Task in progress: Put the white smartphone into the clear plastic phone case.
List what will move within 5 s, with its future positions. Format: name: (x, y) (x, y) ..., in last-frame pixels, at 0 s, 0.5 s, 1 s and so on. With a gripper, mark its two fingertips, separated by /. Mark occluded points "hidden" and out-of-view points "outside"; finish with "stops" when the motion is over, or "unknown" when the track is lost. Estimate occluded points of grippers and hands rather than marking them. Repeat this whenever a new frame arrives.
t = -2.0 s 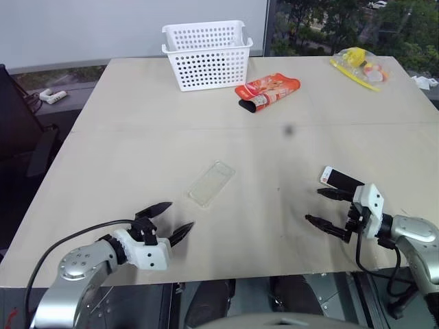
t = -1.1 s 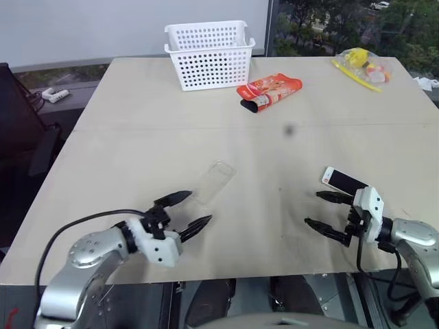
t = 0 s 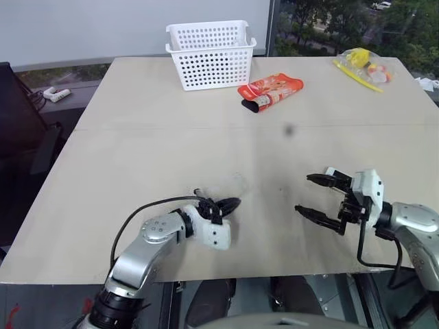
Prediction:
clear plastic phone case: (222, 188) (251, 199) (254, 199) (257, 199) (257, 199) (254, 199) (256, 200) stops
white smartphone: (348, 185) (348, 185) (350, 186) (350, 186) (350, 187) (307, 182) (277, 197) (273, 195) stops
left gripper: (240, 199)/(240, 202) (261, 208)/(262, 217) (254, 197)/(260, 234) (244, 197)/(257, 223) (243, 195)/(257, 218) (220, 191)/(235, 212) (195, 180)/(208, 205) (223, 165)/(237, 187) (241, 173)/(254, 194) (244, 175)/(257, 198) (246, 176)/(259, 197)
right gripper: (307, 177)/(295, 207) (340, 176)/(326, 197) (355, 176)/(340, 196) (357, 180)/(346, 197) (357, 181)/(347, 198) (313, 173)/(306, 195) (277, 184)/(282, 209) (272, 182)/(278, 207) stops

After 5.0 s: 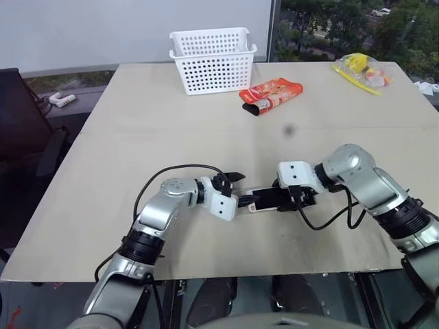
left gripper: (246, 176)/(259, 197) (246, 177)/(259, 195) (247, 178)/(256, 191) (254, 182)/(252, 185) (254, 184)/(252, 186) (255, 184)/(253, 186) (255, 183)/(254, 186) (255, 183)/(254, 186) (256, 184)/(254, 186) (257, 184)/(255, 187) (246, 178)/(246, 180)
right gripper: (272, 185)/(276, 209) (272, 184)/(276, 207) (269, 182)/(272, 205) (270, 184)/(272, 208) (272, 182)/(272, 190) (261, 199)/(259, 203) (254, 204)/(252, 208) (233, 212)/(230, 216) (225, 193)/(224, 196) (243, 182)/(242, 185) (283, 179)/(283, 181)

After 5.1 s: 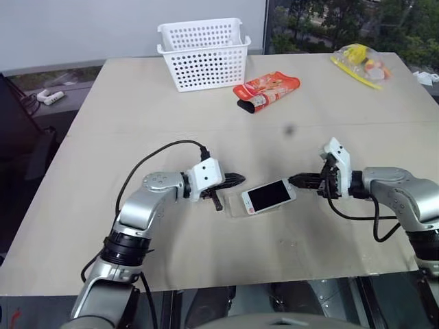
clear plastic phone case: (252, 204) (257, 203) (257, 202) (256, 203) (258, 204) (257, 204) (263, 200) (265, 194) (263, 193) (261, 194) (257, 194)
white smartphone: (269, 196) (272, 196) (273, 195) (272, 197) (274, 197) (273, 197) (273, 196) (265, 194) (263, 193) (261, 193) (257, 193)
left gripper: (245, 177)/(245, 180) (254, 189)/(254, 191) (254, 183)/(253, 185) (252, 167)/(252, 170) (233, 192)/(233, 194) (230, 211)/(230, 213) (238, 209)/(238, 211) (241, 205)/(241, 208) (238, 195)/(238, 198) (249, 190)/(249, 193) (258, 194)/(257, 196)
right gripper: (289, 179)/(289, 181) (290, 178)/(290, 180) (301, 172)/(301, 174) (308, 179)/(308, 181) (304, 186)/(304, 188) (304, 187)/(304, 190) (299, 190)/(299, 193) (290, 188)/(290, 191) (294, 177)/(294, 180) (288, 180)/(288, 183) (275, 187)/(275, 190)

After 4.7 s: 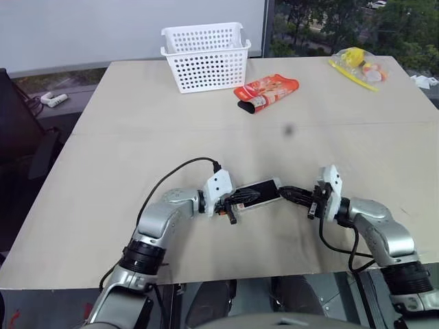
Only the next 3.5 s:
clear plastic phone case: (259, 194) (254, 194) (257, 198) (252, 202) (252, 203) (252, 204) (258, 205) (263, 208)
white smartphone: (259, 193) (254, 193) (257, 197) (252, 201) (252, 202) (252, 203) (258, 204) (263, 207)
left gripper: (260, 193)/(259, 195) (256, 195)/(255, 197) (252, 199)/(252, 202) (251, 199)/(250, 202) (250, 200)/(250, 203) (250, 200)/(249, 203) (246, 187)/(249, 192) (236, 171)/(246, 181)
right gripper: (279, 188)/(279, 191) (272, 186)/(272, 189) (274, 192)/(274, 195) (269, 194)/(269, 197) (269, 195)/(269, 198) (268, 196)/(268, 199) (278, 195)/(275, 210) (291, 192)/(284, 220)

